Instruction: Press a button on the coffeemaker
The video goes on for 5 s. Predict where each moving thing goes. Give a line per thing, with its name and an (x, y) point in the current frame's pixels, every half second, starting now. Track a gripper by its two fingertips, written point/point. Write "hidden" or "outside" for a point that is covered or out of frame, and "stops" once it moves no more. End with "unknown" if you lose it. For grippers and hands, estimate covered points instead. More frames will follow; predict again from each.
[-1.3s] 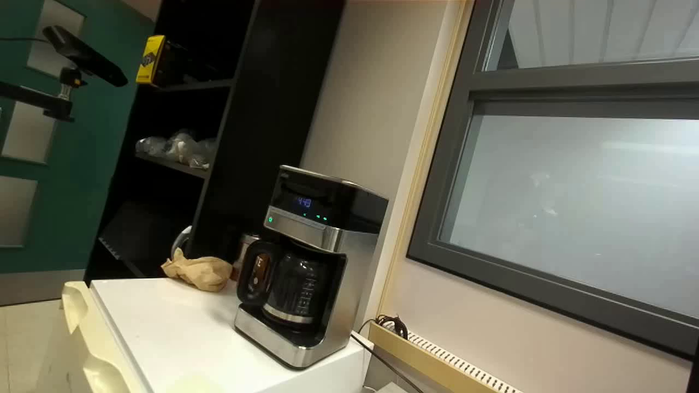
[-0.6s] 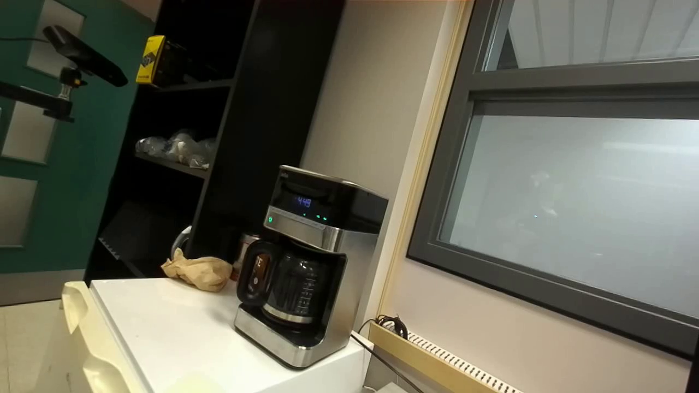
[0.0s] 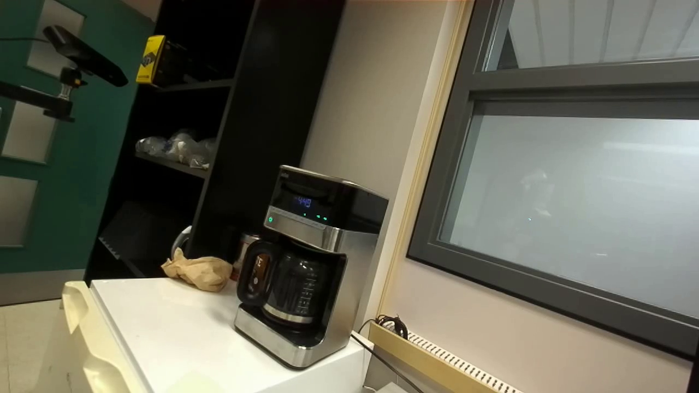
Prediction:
gripper: outside (174, 187)/(95, 166) (273, 241)/(234, 234) (291, 238)/(290, 238) (295, 225)/(294, 225) (308, 226)/(307, 226) (316, 230)/(315, 229) (320, 232)/(319, 232) (320, 237)/(319, 237) (303, 256)/(302, 256) (267, 284)/(267, 284)

